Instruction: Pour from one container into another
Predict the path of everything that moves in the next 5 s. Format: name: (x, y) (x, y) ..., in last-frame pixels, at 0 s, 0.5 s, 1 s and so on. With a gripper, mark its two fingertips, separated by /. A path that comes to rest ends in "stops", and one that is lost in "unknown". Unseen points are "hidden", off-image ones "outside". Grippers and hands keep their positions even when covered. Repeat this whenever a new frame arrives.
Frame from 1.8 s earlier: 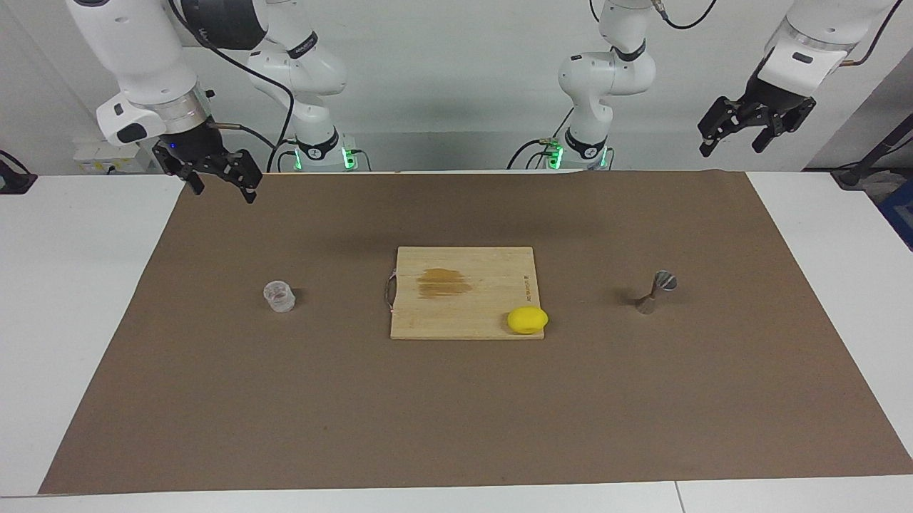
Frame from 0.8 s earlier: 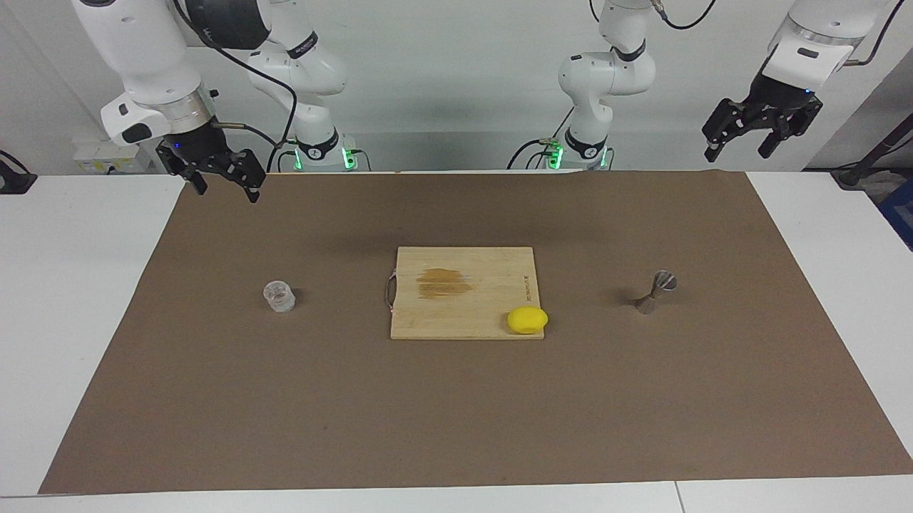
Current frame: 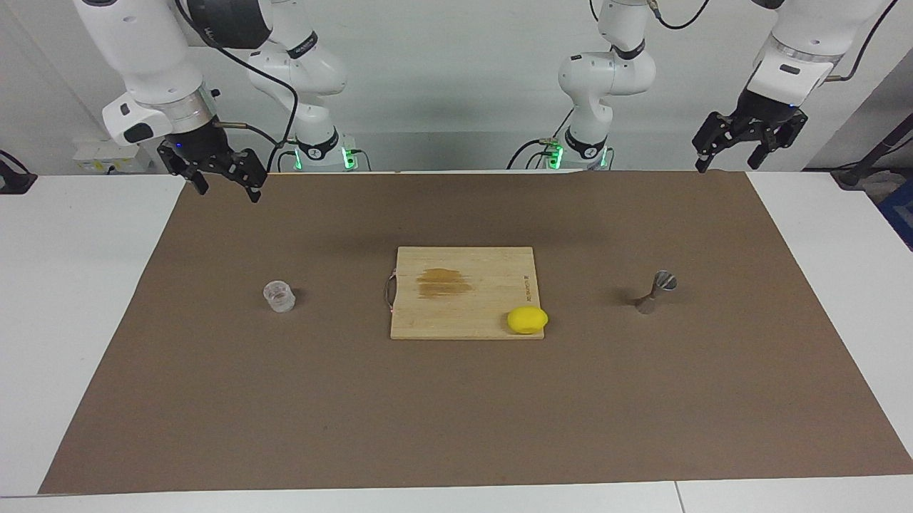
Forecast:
robot's left gripper: (702, 166)/(750, 163) (688, 175)/(739, 174) (706, 174)/(754, 177) (693, 157)/(736, 184) (691, 158)/(726, 197) (698, 178)/(725, 220) (688, 209)/(711, 250) (697, 232)/(720, 270) (677, 243)/(699, 278) (674, 253)/(697, 288) (666, 261)/(689, 296)

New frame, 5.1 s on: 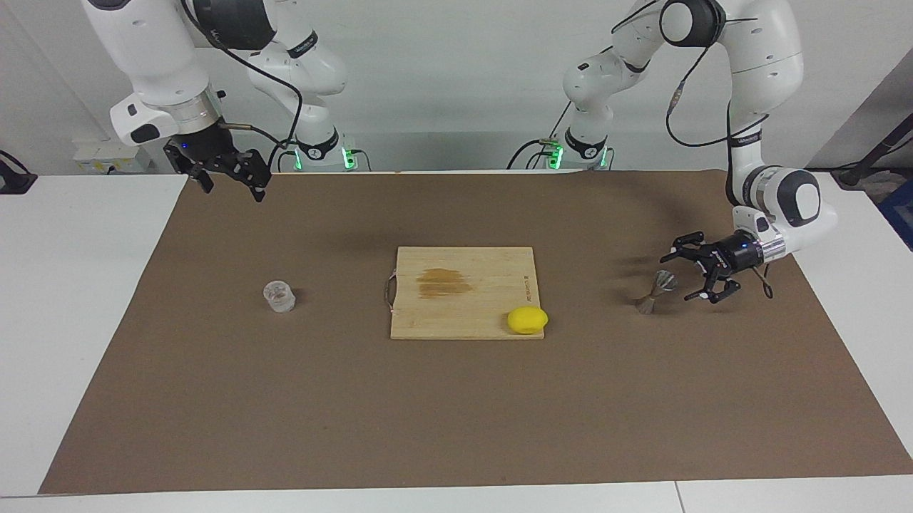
metal jigger: (656, 292) (656, 292) (656, 292) (656, 292) (656, 292) (655, 291) (655, 291) (655, 291) (637, 284) (587, 270) (541, 262)
robot's left gripper: (663, 263)/(687, 297) (659, 264)/(681, 299) (651, 264)/(673, 299) (650, 262)/(671, 297) (651, 264)/(670, 296) (653, 268)/(668, 293) (653, 272)/(665, 291) (654, 272)/(666, 291) (645, 265)/(655, 285) (586, 245)/(592, 267) (515, 238)/(523, 260)
robot's right gripper: (211, 189)/(259, 197) (211, 189)/(259, 197) (212, 189)/(259, 197) (212, 188)/(260, 197) (212, 188)/(260, 197) (212, 188)/(260, 197) (212, 188)/(260, 197) (212, 188)/(260, 197) (211, 186)/(256, 199) (220, 180)/(250, 206) (243, 194)/(248, 228)

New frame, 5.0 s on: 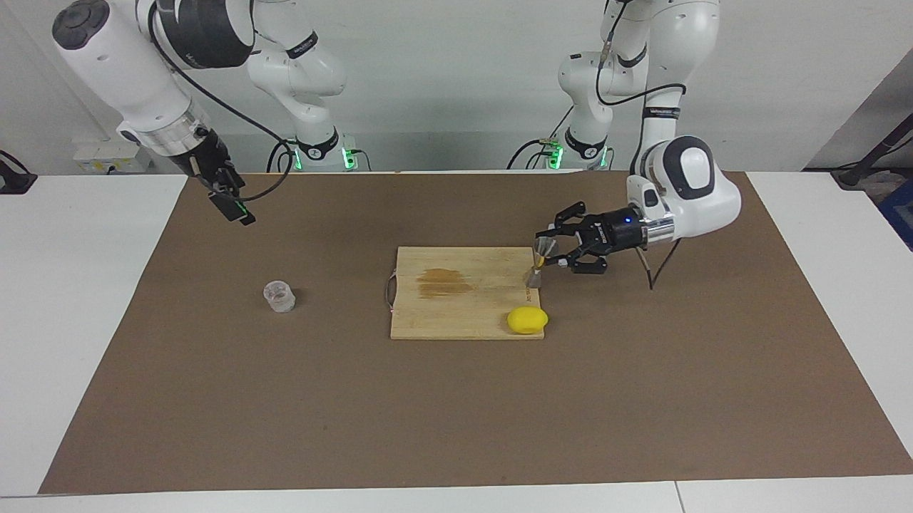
metal jigger: (539, 262) (459, 258) (455, 276) (439, 271) stops
small clear cup: (280, 296) (280, 296) (280, 296) (280, 296) (280, 296) (280, 296) (280, 296) (292, 290) (330, 280) (368, 271) (399, 262)
robot's left gripper: (512, 238)/(520, 260) (447, 238)/(458, 260) (445, 257)/(456, 276) (429, 251)/(438, 270) (430, 252)/(440, 270) (431, 242)/(449, 276) (461, 250)/(482, 283) (531, 257)/(554, 289) (613, 246)/(636, 278) (699, 221)/(724, 252) (757, 195)/(783, 227)
robot's right gripper: (243, 195)/(247, 229) (240, 230)/(235, 266) (245, 264)/(238, 299) (263, 277)/(256, 311) (280, 279)/(271, 312) (286, 283)/(279, 310) (290, 286)/(283, 310) (295, 286)/(289, 304) (334, 276)/(331, 296) (381, 267)/(381, 287) (407, 257)/(409, 277)

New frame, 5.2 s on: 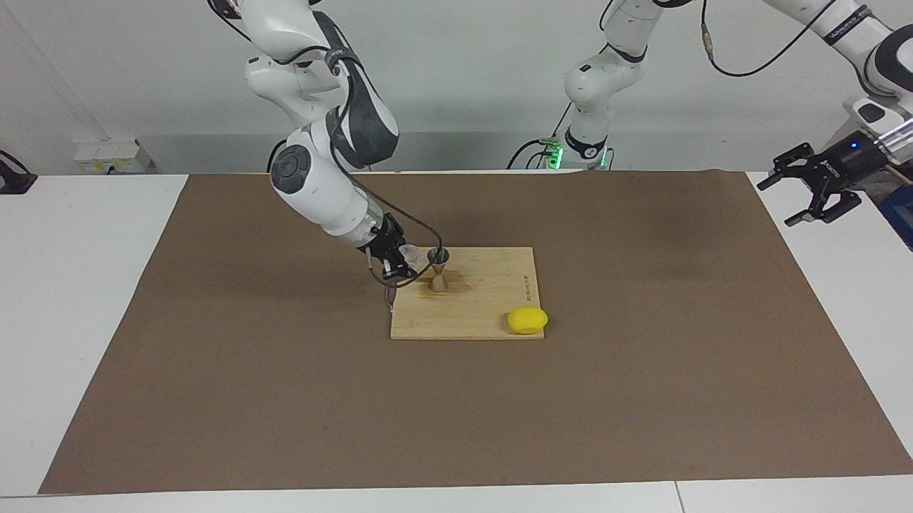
small clear cup: (409, 259) (415, 256) (416, 254) (415, 252) (414, 251) (416, 253) (417, 255) (419, 259) (387, 273) (343, 281) (317, 290)
robot's left gripper: (763, 182)/(788, 216) (712, 169)/(737, 209) (652, 189)/(696, 217) (663, 184)/(711, 198) (669, 183)/(717, 188) (659, 187)/(707, 190) stops
robot's right gripper: (412, 254)/(414, 274) (412, 250)/(416, 269) (416, 246)/(423, 264) (412, 245)/(421, 262) (412, 245)/(421, 262) (415, 245)/(424, 263) (418, 249)/(425, 267) (415, 255)/(421, 274) (394, 268)/(398, 286) (339, 278)/(341, 295) (325, 281)/(326, 300)

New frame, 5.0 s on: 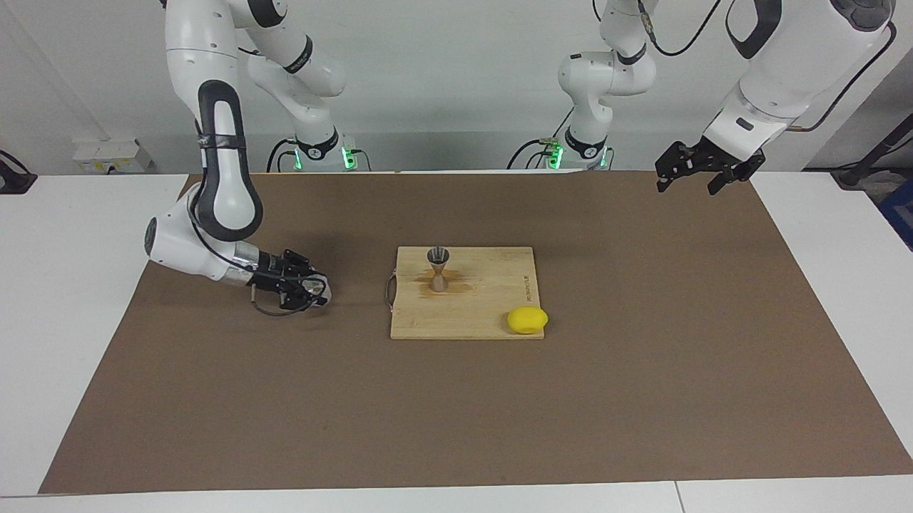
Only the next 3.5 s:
robot's left gripper: (663, 188)/(710, 190) (663, 188)/(710, 190) (663, 188)/(710, 190) (663, 188)/(710, 190) (665, 189)/(712, 190) (688, 192)/(733, 190) (702, 182)/(749, 178) (707, 171)/(752, 166)
robot's right gripper: (324, 281)/(326, 300) (303, 270)/(304, 300) (272, 259)/(284, 282) (292, 253)/(326, 266) (267, 225)/(310, 232) (233, 200)/(280, 209) (222, 198)/(271, 203) (219, 197)/(269, 202)

